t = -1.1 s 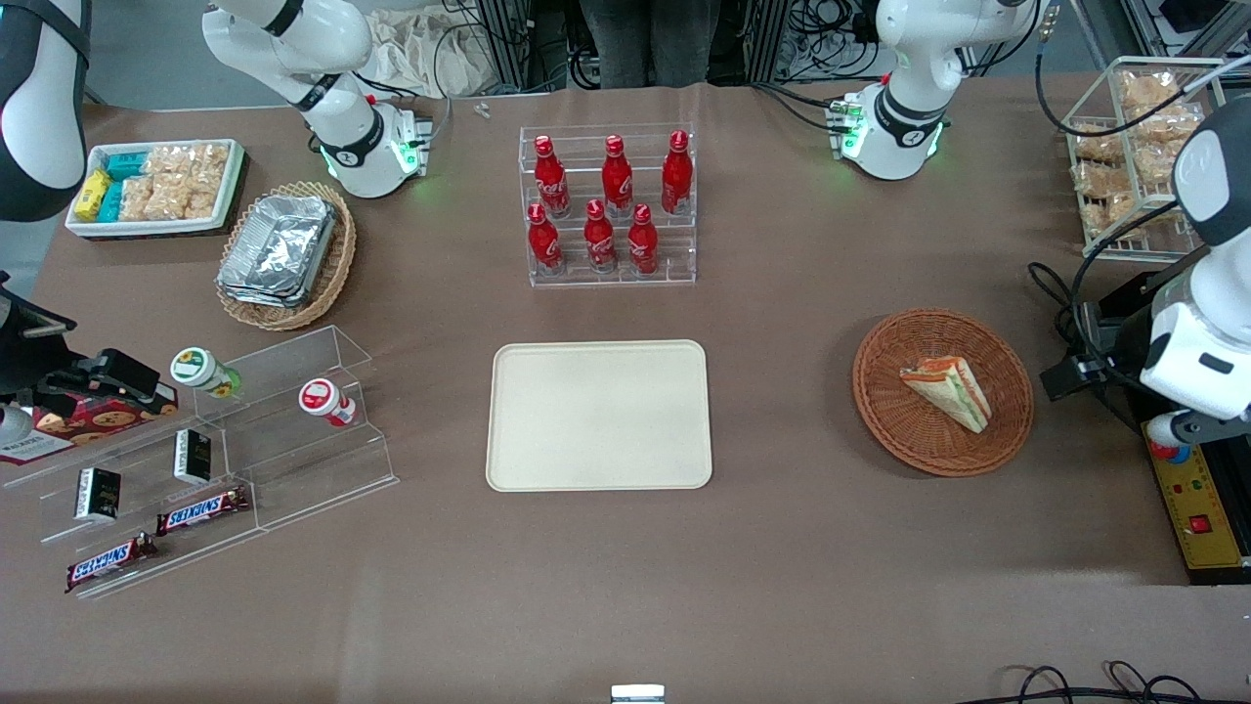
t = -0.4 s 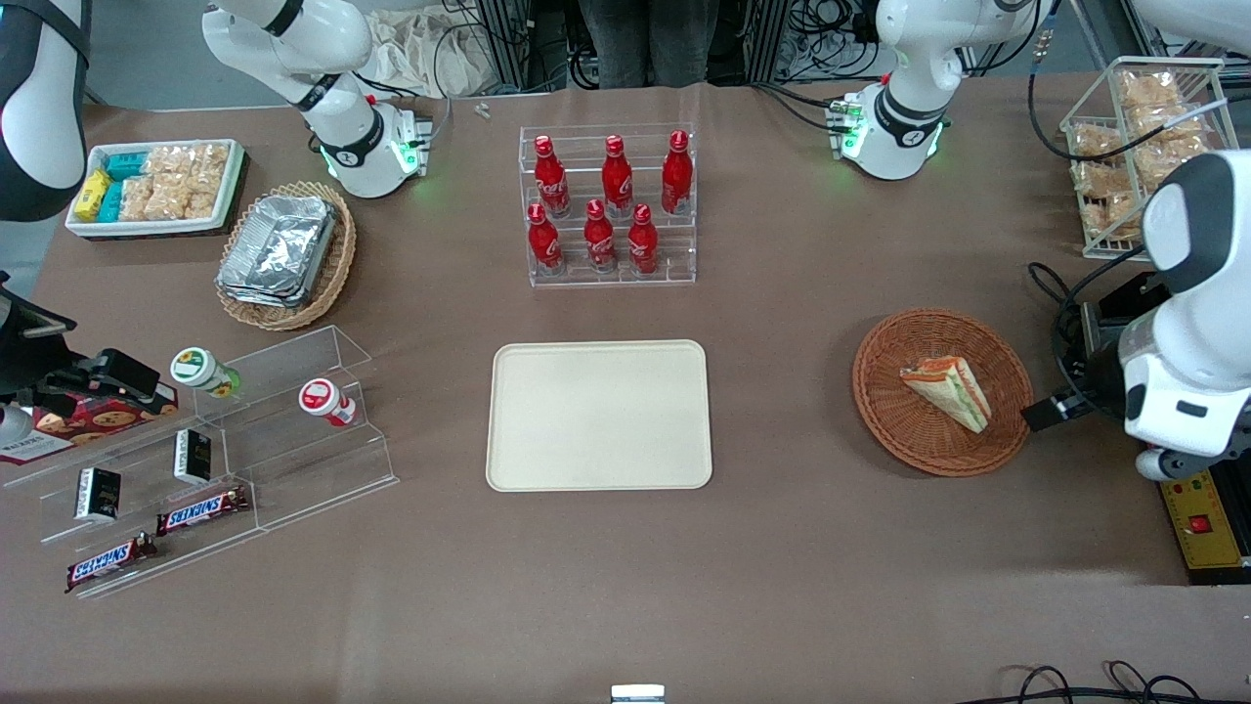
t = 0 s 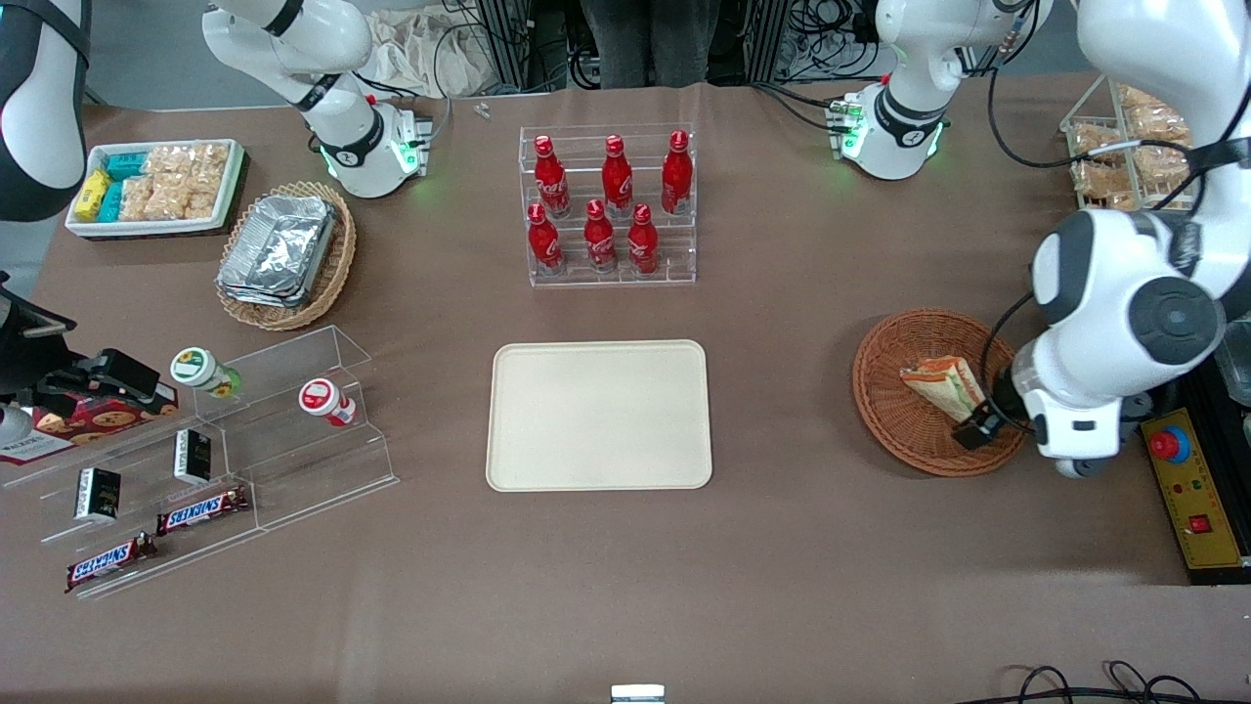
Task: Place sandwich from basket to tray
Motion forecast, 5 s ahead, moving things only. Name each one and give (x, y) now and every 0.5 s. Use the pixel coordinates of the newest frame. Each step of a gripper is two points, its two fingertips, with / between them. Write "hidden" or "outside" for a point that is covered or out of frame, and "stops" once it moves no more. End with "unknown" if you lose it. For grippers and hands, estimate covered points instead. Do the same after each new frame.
wrapped triangular sandwich: (950, 389) (950, 389) (949, 391) (948, 392) (957, 400) (1016, 386) (906, 387) hidden hidden hidden hidden
gripper: (963, 434)/(1002, 389) (953, 418)/(982, 373) (944, 412)/(969, 369) (945, 411)/(965, 376) (958, 409)/(965, 394) (1017, 392)/(1025, 382) (913, 391)/(924, 385) (739, 406)/(750, 403) (679, 396)/(689, 394) (682, 398)/(695, 396) (661, 406)/(709, 400)

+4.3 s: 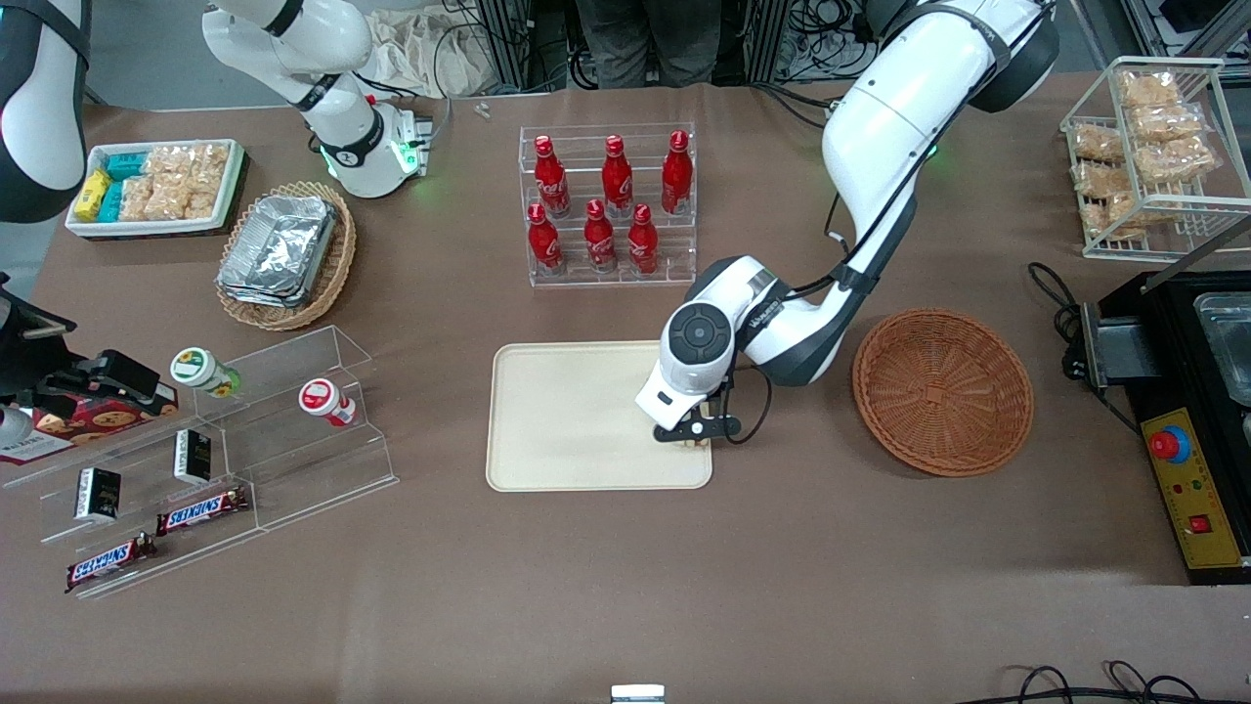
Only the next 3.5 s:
gripper: (683, 398)/(693, 397) (672, 400)/(703, 396) (662, 415)/(718, 407) (784, 402)/(851, 382) (901, 371)/(976, 354) (984, 379)/(1059, 363) (1037, 350)/(1116, 342) unknown

